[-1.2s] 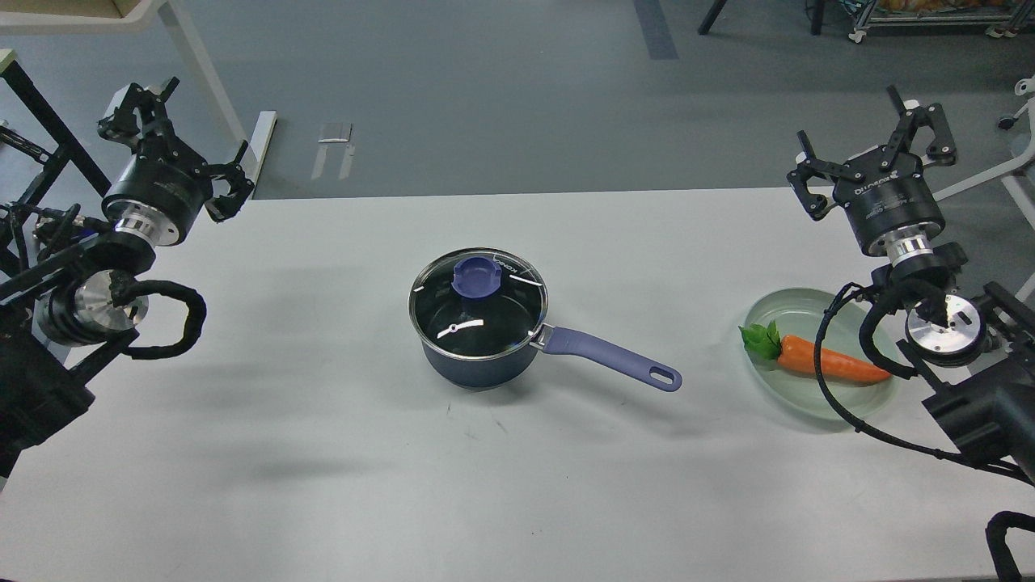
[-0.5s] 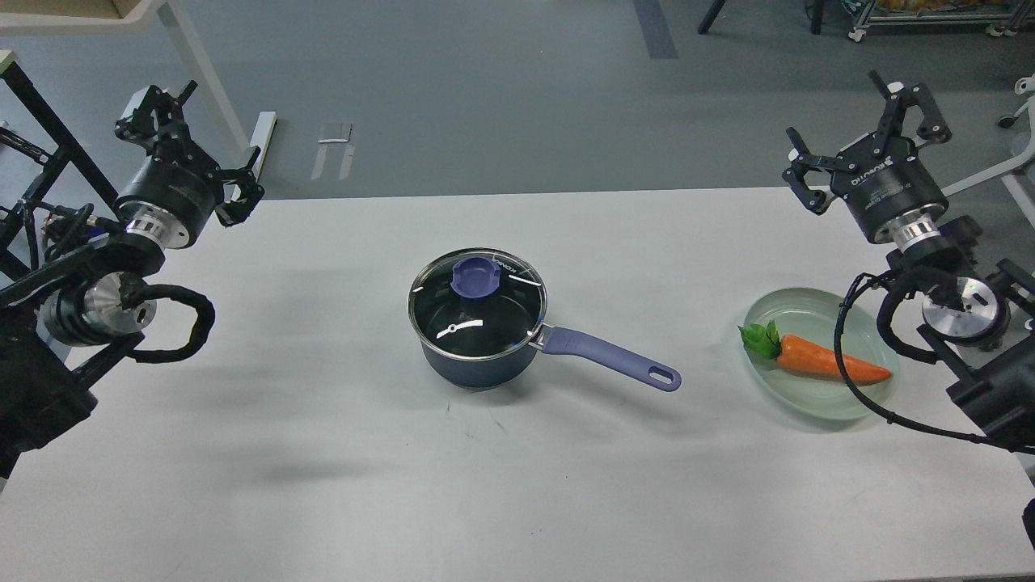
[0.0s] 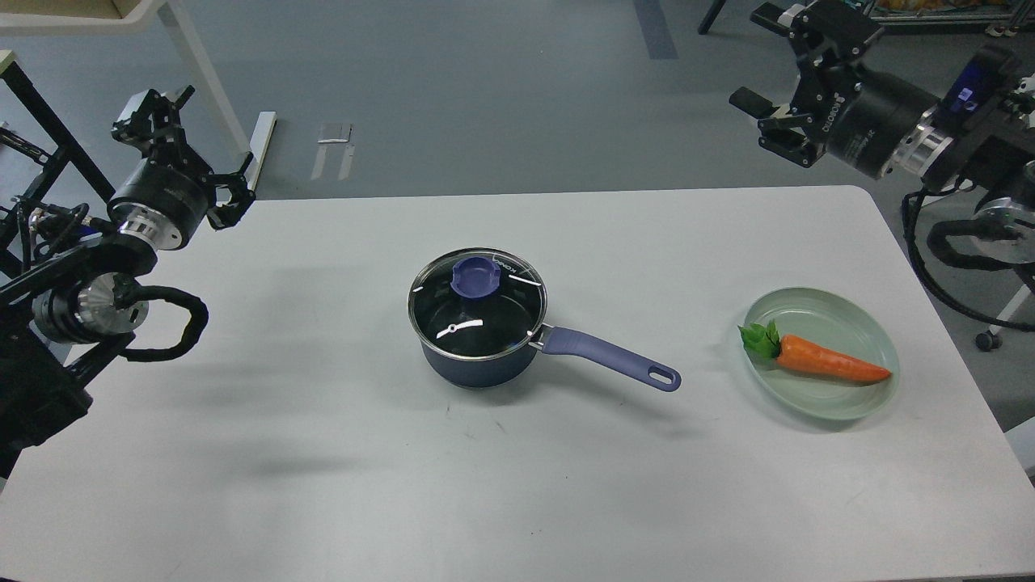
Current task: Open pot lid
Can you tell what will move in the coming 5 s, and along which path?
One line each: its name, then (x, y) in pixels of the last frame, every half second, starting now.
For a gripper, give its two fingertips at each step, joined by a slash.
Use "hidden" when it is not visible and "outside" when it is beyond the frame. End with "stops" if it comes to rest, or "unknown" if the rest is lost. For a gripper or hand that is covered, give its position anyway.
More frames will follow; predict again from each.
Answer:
glass lid with blue knob: (477, 304) (477, 304) (477, 304) (477, 302) (476, 298) (472, 300) (468, 302) (465, 305) (458, 308) (457, 310) (405, 288)
blue saucepan: (500, 328) (500, 328) (500, 328) (500, 327) (499, 325) (495, 325) (491, 327) (487, 329) (481, 332) stops
robot's left gripper: (182, 90)/(238, 149) (179, 87)/(235, 147) (168, 81)/(224, 143) (162, 78)/(219, 140) (258, 29)/(288, 102) (483, 176)/(436, 165) (487, 256)/(444, 215) (502, 293)/(463, 248) (496, 292)/(459, 251) (493, 302)/(458, 262) (486, 281)/(465, 258)
robot's right gripper: (748, 16)/(730, 92) (582, 293)/(624, 261) (606, 388)/(638, 343) (609, 378)/(624, 354) (604, 368)/(613, 355) (599, 369)/(608, 355) (596, 372)/(605, 358) (590, 373)/(599, 359) stops

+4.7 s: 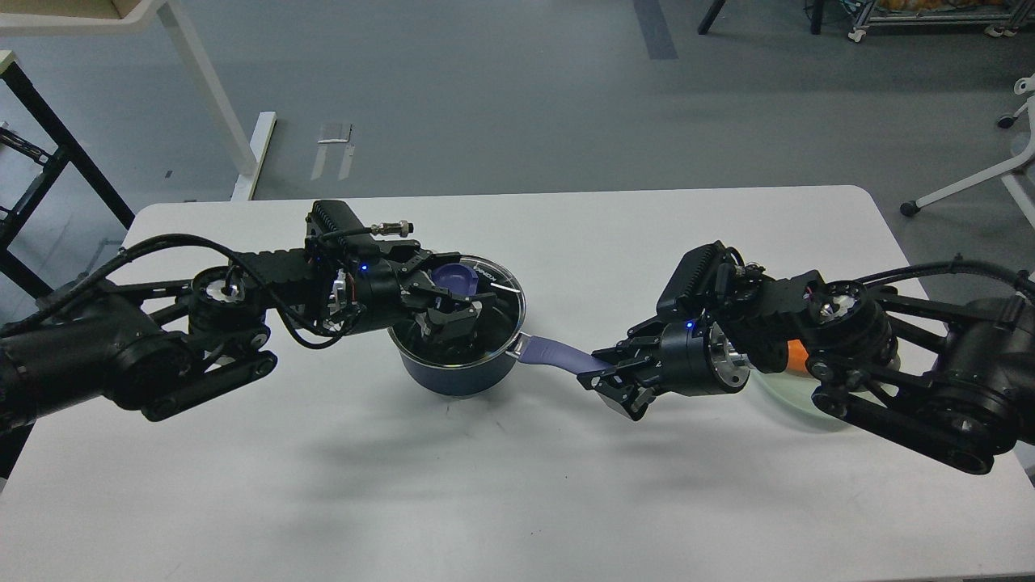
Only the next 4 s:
glass lid with blue knob: (458, 310) (359, 269) (254, 296) (230, 346) (231, 369) stops
robot's left gripper: (489, 293)/(468, 268) (448, 214)/(424, 191) (270, 273)/(244, 253) (249, 339)/(223, 321) (262, 352)/(219, 322) (220, 189)/(173, 204) (186, 70)/(197, 133) (230, 61)/(268, 128) (222, 105)/(276, 162)
robot's right gripper: (584, 379)/(593, 364) (584, 375)/(593, 360) (583, 375)/(593, 359) (589, 375)/(599, 359) (585, 387)/(608, 350) (568, 323)/(608, 280) (697, 57)/(715, 104) (851, 7)/(789, 81) (869, 74)/(790, 119)

